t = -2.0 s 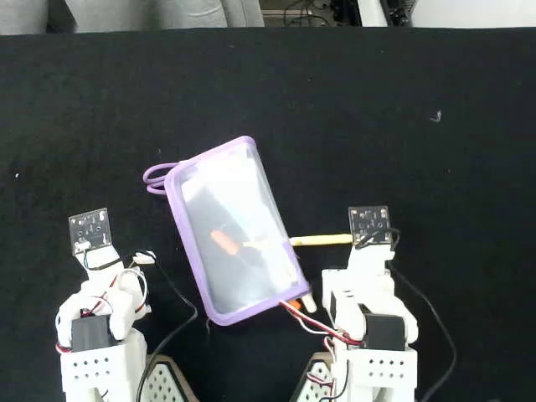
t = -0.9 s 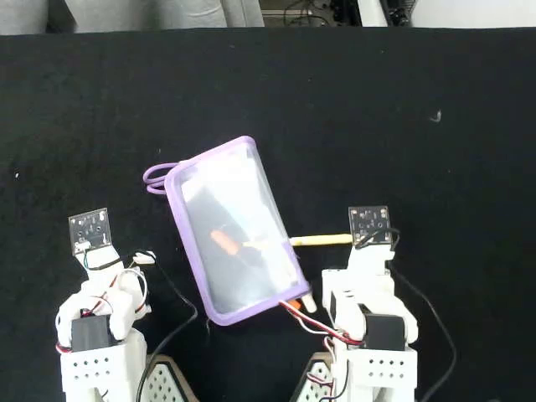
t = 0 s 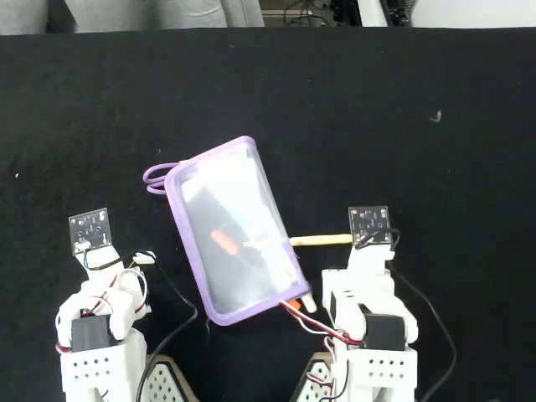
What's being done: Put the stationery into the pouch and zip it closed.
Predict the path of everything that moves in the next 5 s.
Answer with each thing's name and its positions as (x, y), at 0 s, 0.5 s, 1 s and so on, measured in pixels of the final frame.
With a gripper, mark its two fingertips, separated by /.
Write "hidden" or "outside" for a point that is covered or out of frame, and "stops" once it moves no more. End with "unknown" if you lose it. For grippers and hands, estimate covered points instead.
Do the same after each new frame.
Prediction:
translucent purple zipper pouch: (236, 230) (236, 230) (236, 230) (236, 230) (236, 230) (236, 230) (236, 230) (236, 230) (236, 230) (237, 233) (245, 254)
right gripper: (355, 270)/(367, 270) (353, 270)/(365, 270) (357, 260)/(369, 260) (370, 222)/(388, 225) (330, 205)/(364, 201) (295, 182)/(327, 166) (209, 159)/(242, 136) (182, 156)/(214, 136) (179, 161)/(208, 144) (184, 168)/(206, 154) (195, 183)/(204, 177)

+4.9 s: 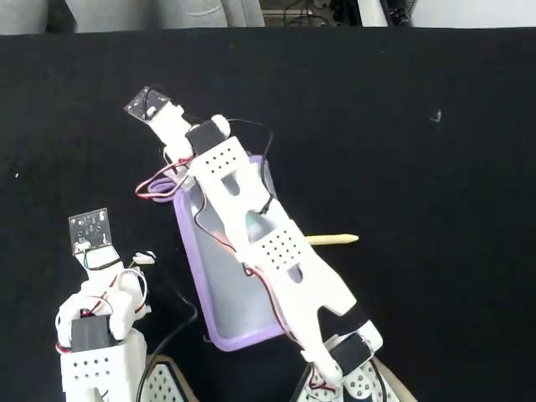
translucent purple zipper pouch: (245, 252) (247, 263) (248, 269) stops
right gripper: (194, 183)/(204, 176) (197, 189)/(205, 181) (215, 169)/(224, 163) (244, 133)/(254, 129) (275, 104)/(288, 101) (312, 100)/(337, 97) (313, 100)/(347, 96) (283, 136)/(315, 136) (266, 165)/(295, 168) (267, 168)/(277, 168) (255, 147)/(265, 146)

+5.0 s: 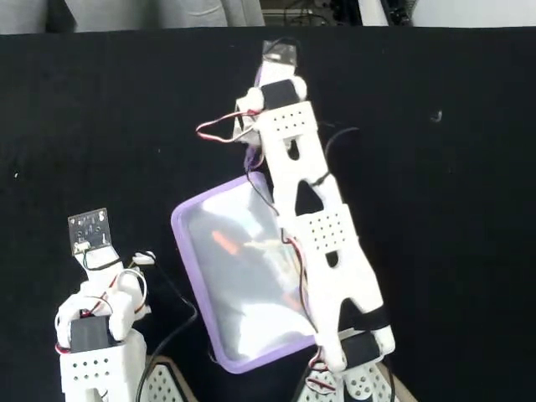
translucent purple zipper pouch: (249, 271) (242, 235) (240, 182) (216, 163) (204, 164) (205, 162) (210, 153) (268, 109) (265, 126) (278, 104) (291, 83)
green and white glue stick: (237, 211) (237, 211) (237, 211) (244, 207) (246, 206) (246, 206) (246, 206) (250, 205) (243, 208) stops
left gripper: (107, 273)/(120, 273) (107, 273)/(120, 273) (107, 273)/(120, 273) (107, 273)/(120, 273) (107, 273)/(120, 273) (109, 270)/(121, 270) (112, 264)/(123, 263) stops
right gripper: (255, 147)/(265, 146) (252, 97)/(262, 95) (256, 49)/(267, 48) (241, 46)/(252, 42) (209, 64)/(220, 57) (214, 60)/(225, 54) (239, 44)/(250, 38) (269, 12)/(281, 8) (281, 22)/(293, 18) outside (310, 21)/(322, 18)

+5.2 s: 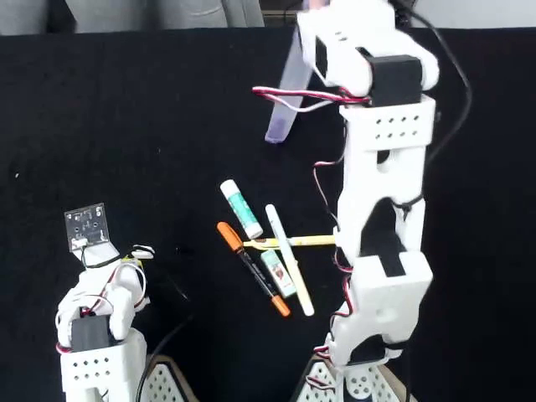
translucent purple zipper pouch: (296, 77) (300, 125) (302, 167) (304, 181) (301, 179) (297, 178) (298, 177) (301, 177) stops
left gripper: (112, 263)/(124, 261) (112, 263)/(124, 261) (112, 262)/(123, 260) (126, 256)/(145, 256) (152, 246)/(180, 251) (177, 237)/(216, 246) (195, 228)/(240, 241) (210, 219)/(255, 236) (211, 216)/(256, 232) (210, 215)/(255, 231) (217, 215)/(260, 232)
right gripper: (310, 21)/(322, 18) (297, 108)/(309, 103) (274, 178)/(285, 172) (262, 208)/(272, 201) (257, 211)/(267, 205) (252, 215)/(261, 209) (253, 215)/(262, 208) (259, 211)/(268, 204) stops

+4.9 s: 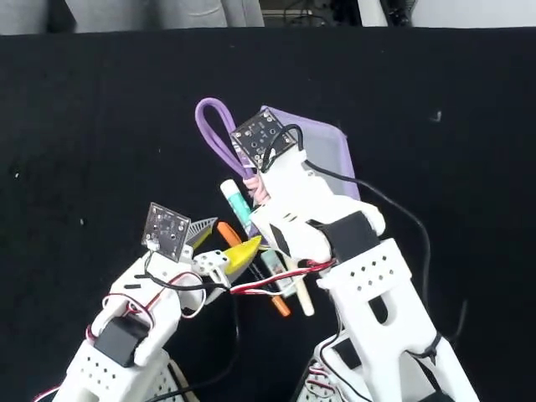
translucent purple zipper pouch: (303, 178) (303, 176) (303, 176) (303, 176) (303, 176) (303, 176) (305, 174) (306, 172) (307, 170) (291, 165) (275, 160)
left gripper: (218, 218)/(261, 235) (214, 202)/(256, 220) (223, 229)/(267, 249) (222, 215)/(264, 236) (221, 210)/(263, 232) (220, 214)/(264, 236) (223, 217)/(266, 238) (221, 214)/(263, 234) (219, 211)/(260, 229) (209, 205)/(239, 217) (199, 198)/(217, 205)
right gripper: (260, 212)/(269, 205) (260, 212)/(269, 205) (260, 212)/(269, 205) (260, 212)/(269, 205) (260, 212)/(269, 205) (260, 212)/(269, 205) (260, 212)/(269, 205) (260, 212)/(269, 205) (260, 212)/(269, 205) (276, 207)/(285, 201) (291, 201)/(302, 196)

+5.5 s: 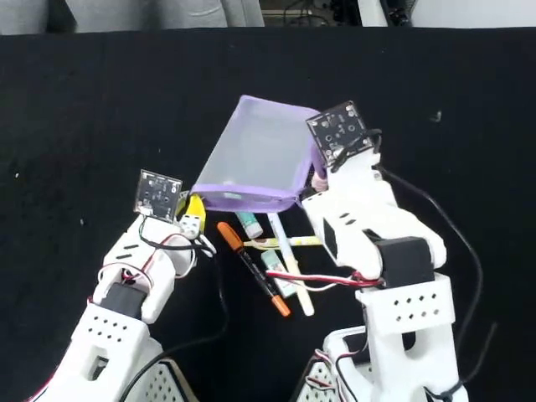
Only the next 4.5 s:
translucent purple zipper pouch: (260, 155) (260, 155) (260, 155) (276, 159) (278, 158) (286, 157) (292, 151) (288, 151) (275, 149) (228, 142)
left gripper: (188, 192)/(196, 193) (188, 192)/(196, 193) (188, 192)/(196, 193) (199, 196)/(229, 205) (202, 190)/(235, 203) (212, 190)/(243, 206) (220, 170)/(247, 189) (221, 167)/(238, 182) (213, 164)/(222, 175) (166, 154)/(175, 165)
right gripper: (307, 196)/(318, 192) (318, 196)/(329, 193) (322, 195)/(333, 192) (329, 194)/(340, 191) (330, 194)/(341, 191) (332, 193)/(343, 190) (332, 193)/(343, 190) (332, 193)/(343, 190) (329, 194)/(344, 189) (314, 194)/(345, 181)

